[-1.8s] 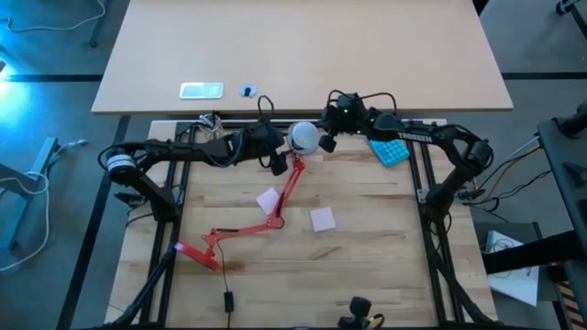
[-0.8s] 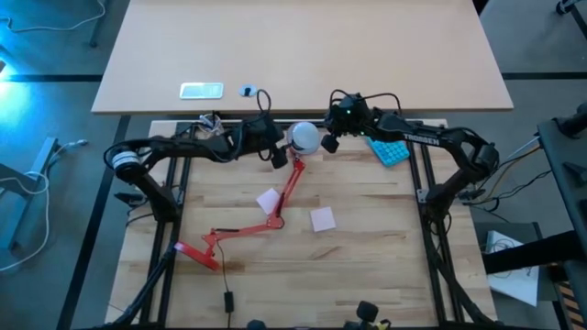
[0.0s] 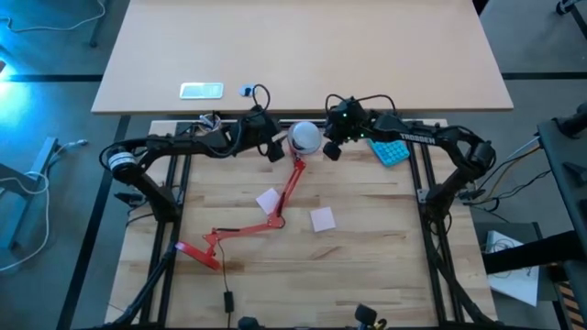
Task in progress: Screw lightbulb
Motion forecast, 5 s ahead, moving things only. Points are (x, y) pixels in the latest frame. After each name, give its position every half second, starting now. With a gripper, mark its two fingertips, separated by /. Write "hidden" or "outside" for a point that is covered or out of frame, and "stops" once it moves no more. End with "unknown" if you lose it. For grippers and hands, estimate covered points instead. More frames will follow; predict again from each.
left gripper: (291, 135)/(288, 125) (290, 134)/(287, 124) (289, 136)/(286, 124) (288, 135)/(284, 123) (285, 129)/(282, 120) (283, 129)/(278, 118) (287, 137)/(285, 124) stops

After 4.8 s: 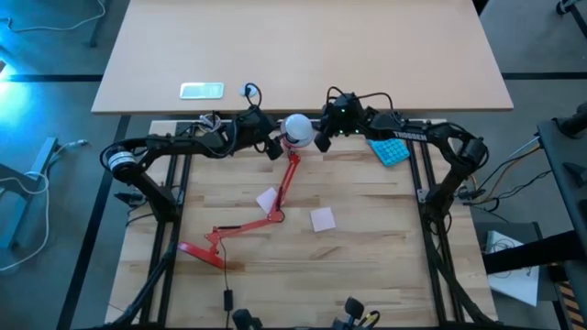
left gripper: (286, 135)/(283, 124) (285, 134)/(283, 123) (286, 131)/(283, 122) (283, 127)/(282, 120) (274, 126)/(277, 118) (283, 126)/(289, 116) (280, 134)/(283, 124) (280, 134)/(283, 124) (280, 137)/(284, 125) (280, 140)/(284, 126) (280, 142)/(284, 127)
right gripper: (316, 130)/(312, 122) (312, 134)/(312, 123) (313, 131)/(311, 122) (311, 136)/(315, 125) (309, 138)/(315, 125) (310, 138)/(314, 124) (318, 132)/(316, 125) (305, 145)/(311, 128) (308, 142)/(311, 128) (311, 140)/(312, 128) (314, 138)/(312, 128)

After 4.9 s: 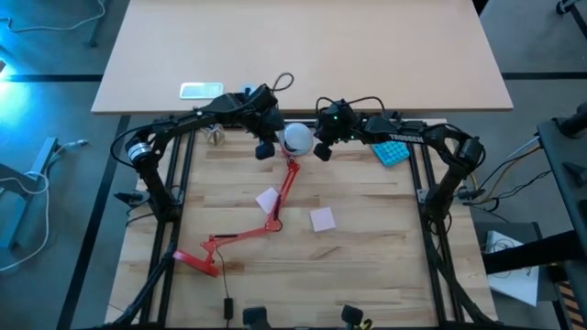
right gripper: (314, 138)/(312, 127) (313, 141)/(312, 129) (312, 145)/(313, 131) (312, 146)/(313, 131) (310, 142)/(312, 130) (307, 149)/(311, 132) (313, 139)/(313, 129) (312, 140)/(313, 130) stops

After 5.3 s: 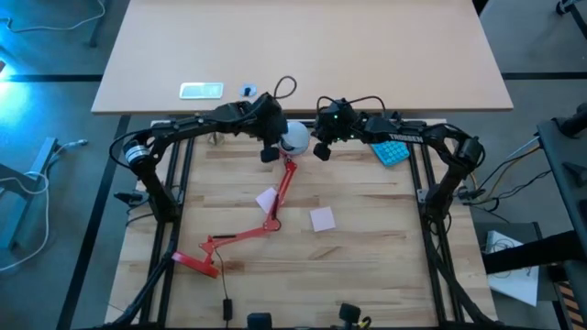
white lightbulb: (295, 135) (295, 134) (297, 137) (297, 138) (300, 139) (301, 140) (302, 140) (305, 141) stops
left gripper: (285, 145)/(286, 128) (280, 136)/(283, 125) (282, 141)/(284, 127) (283, 138)/(285, 126) (283, 138)/(286, 127) (285, 138)/(288, 128) (287, 142)/(290, 130) (286, 145)/(290, 132) (288, 145)/(292, 134) stops
right gripper: (311, 137)/(312, 127) (307, 147)/(312, 130) (312, 137)/(311, 127) (305, 151)/(311, 134) (309, 152)/(313, 134) (312, 152)/(315, 134) (315, 149)/(317, 134) (318, 145)/(319, 134) (319, 143)/(319, 133) (321, 144)/(321, 134) (320, 152)/(322, 137)

